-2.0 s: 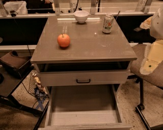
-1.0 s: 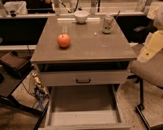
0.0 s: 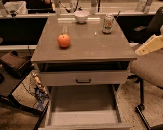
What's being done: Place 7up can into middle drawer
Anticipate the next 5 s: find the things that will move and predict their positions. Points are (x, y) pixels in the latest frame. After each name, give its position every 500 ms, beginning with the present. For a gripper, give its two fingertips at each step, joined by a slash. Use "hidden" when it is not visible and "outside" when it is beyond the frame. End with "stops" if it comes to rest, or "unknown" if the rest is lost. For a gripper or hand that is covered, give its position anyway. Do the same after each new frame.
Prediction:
robot gripper with yellow fingers: (137, 53)/(137, 50) (126, 52)/(128, 49) (124, 47)/(125, 45) (124, 42)/(126, 40) (122, 40)/(124, 38) (114, 31)/(117, 29) (108, 21)/(111, 19) (103, 19)/(106, 16) (101, 21)/(105, 18) stops

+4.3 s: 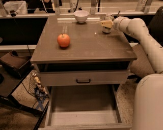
7up can: (108, 24) (108, 23) (108, 22) (109, 23) (114, 27) (119, 31) (129, 43) (151, 58) (157, 63) (144, 73) (125, 86)
robot gripper with yellow fingers: (100, 23)/(104, 19) (101, 22)/(105, 19) (101, 21)/(105, 18) (103, 22)/(107, 19) (108, 27)/(112, 23) (112, 31)/(117, 27) (122, 43)/(126, 39) (146, 58)/(148, 53) (153, 62)/(155, 58) (138, 73)/(142, 67) (119, 87)/(124, 80)

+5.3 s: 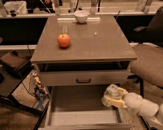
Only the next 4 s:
7up can: (110, 95) (95, 98) (88, 99) (84, 100) (80, 100) (78, 102) (75, 104) (73, 105) (73, 105)
robot gripper with yellow fingers: (104, 98)/(110, 89) (90, 102)/(94, 91) (83, 104)/(86, 92) (80, 104)/(83, 93) (77, 105)/(79, 93) (74, 107)/(76, 96) (71, 109)/(73, 98) (69, 110)/(71, 100) (69, 110)/(71, 100)

